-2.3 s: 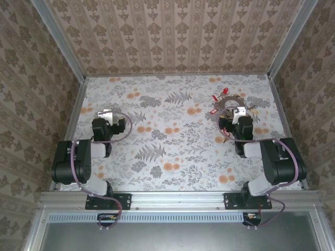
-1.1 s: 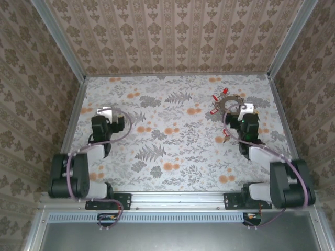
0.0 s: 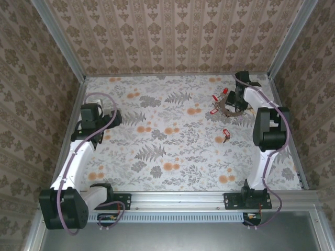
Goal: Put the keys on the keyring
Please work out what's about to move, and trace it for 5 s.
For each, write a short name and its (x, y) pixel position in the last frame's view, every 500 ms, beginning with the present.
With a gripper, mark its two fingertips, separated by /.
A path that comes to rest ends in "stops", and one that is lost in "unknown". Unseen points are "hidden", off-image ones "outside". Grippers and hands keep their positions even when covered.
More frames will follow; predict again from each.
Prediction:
large metal keyring with tagged keys: (231, 106) (230, 107) (211, 125) (187, 139) (181, 141) stops
single key with red tag: (226, 135) (226, 135) (225, 140) (220, 148) stops
robot's left gripper: (98, 119)/(116, 114) (99, 121)/(118, 116) (102, 121)/(121, 117) (107, 122)/(126, 120) (115, 119)/(134, 121) (128, 121)/(145, 126) (143, 125)/(158, 134) (149, 129)/(162, 141) stops
robot's right gripper: (230, 104)/(238, 107) (223, 110)/(230, 113) (197, 124)/(205, 127) (165, 139)/(172, 138) (176, 137)/(182, 134) (173, 148)/(175, 142) (209, 129)/(217, 129) (196, 145)/(201, 145) (191, 147)/(198, 146) (184, 162)/(191, 161) (178, 152)/(185, 150)

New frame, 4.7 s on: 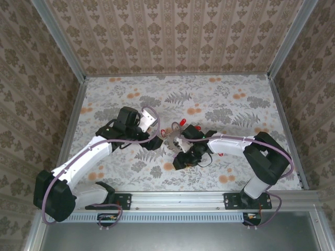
robot's right gripper: (175, 169)/(182, 167) (195, 136)/(199, 135) (195, 145)/(198, 144) (189, 150)/(196, 149) (180, 151)/(185, 150) (184, 148)/(190, 146) (190, 146)/(198, 144) (187, 146)/(188, 146) (181, 152)/(183, 151) (184, 152)/(188, 150) (187, 149)/(193, 146)

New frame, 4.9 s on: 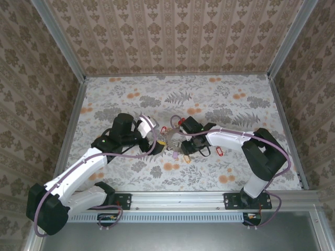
large metal keyring with tagged keys: (179, 140) (179, 140) (179, 140) (179, 140) (179, 140) (179, 140) (179, 140) (179, 140) (185, 154) (179, 155) (179, 158)
robot's left gripper: (154, 128)/(165, 143) (155, 129)/(165, 144) (155, 129)/(165, 144) (156, 130)/(166, 145) (156, 131)/(166, 146) (156, 131)/(166, 146) (157, 131)/(166, 146) (158, 127)/(167, 143) (164, 126)/(167, 139) (172, 139)/(172, 147) (172, 148)/(172, 156)
robot's right gripper: (186, 150)/(192, 147) (191, 146)/(194, 144) (189, 149)/(194, 147) (187, 148)/(191, 146) (190, 146)/(193, 145) (191, 146)/(193, 145) (189, 147)/(192, 146) (190, 145)/(190, 144) (184, 144)/(184, 143) (179, 148)/(179, 147) (175, 146)/(175, 146)

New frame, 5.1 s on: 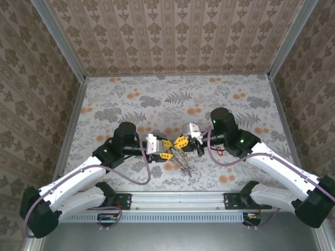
large metal keyring with tagged keys: (180, 159) (178, 156) (178, 159) (175, 157) (178, 155) (174, 153) (174, 155) (175, 156) (181, 156) (172, 161) (175, 157)
robot's left gripper: (173, 148)/(173, 155) (172, 144)/(173, 152) (173, 145)/(173, 148) (172, 145)/(172, 145) (171, 145)/(171, 145) (172, 145)/(172, 145) (172, 145)/(172, 145) (173, 145)/(173, 145) (168, 143)/(170, 155) (174, 147)/(173, 153) (174, 149)/(174, 153)
robot's right gripper: (175, 146)/(175, 145) (173, 145)/(172, 145) (172, 147)/(172, 146) (173, 145)/(173, 144) (175, 150)/(175, 145) (179, 153)/(179, 145) (176, 149)/(176, 144) (176, 146)/(176, 145) (180, 148)/(180, 148) (177, 149)/(177, 149) (176, 148)/(176, 148)

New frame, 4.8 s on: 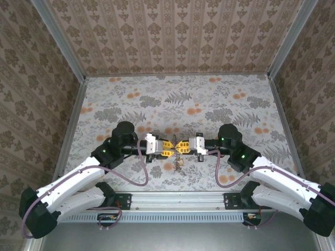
large metal keyring with tagged keys: (176, 155) (173, 161) (174, 161) (177, 158) (171, 162) (171, 161) (173, 161) (173, 159) (172, 158) (170, 159) (171, 161)

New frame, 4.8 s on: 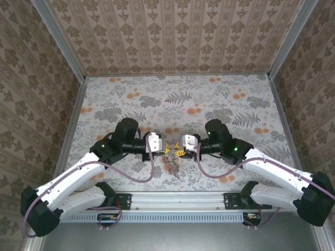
large metal keyring with tagged keys: (171, 161) (172, 160) (172, 160) (171, 158) (171, 158) (172, 159) (172, 162) (172, 166) (172, 170) (173, 172) (174, 174)
robot's left gripper: (169, 149)/(169, 149) (169, 150)/(169, 150) (170, 150)/(170, 150) (162, 138)/(164, 151) (161, 141)/(162, 154) (163, 152)/(163, 153) (164, 155)/(164, 156) (164, 158)/(164, 159) (165, 160)/(164, 161) (166, 163)/(165, 164) (166, 164)/(166, 165)
robot's right gripper: (175, 153)/(175, 148) (173, 154)/(173, 149) (171, 150)/(171, 149) (173, 147)/(173, 147) (171, 151)/(171, 150) (171, 152)/(171, 152) (173, 156)/(173, 156) (174, 160)/(174, 160) (172, 161)/(172, 161) (170, 164)/(170, 163) (171, 165)/(171, 165)

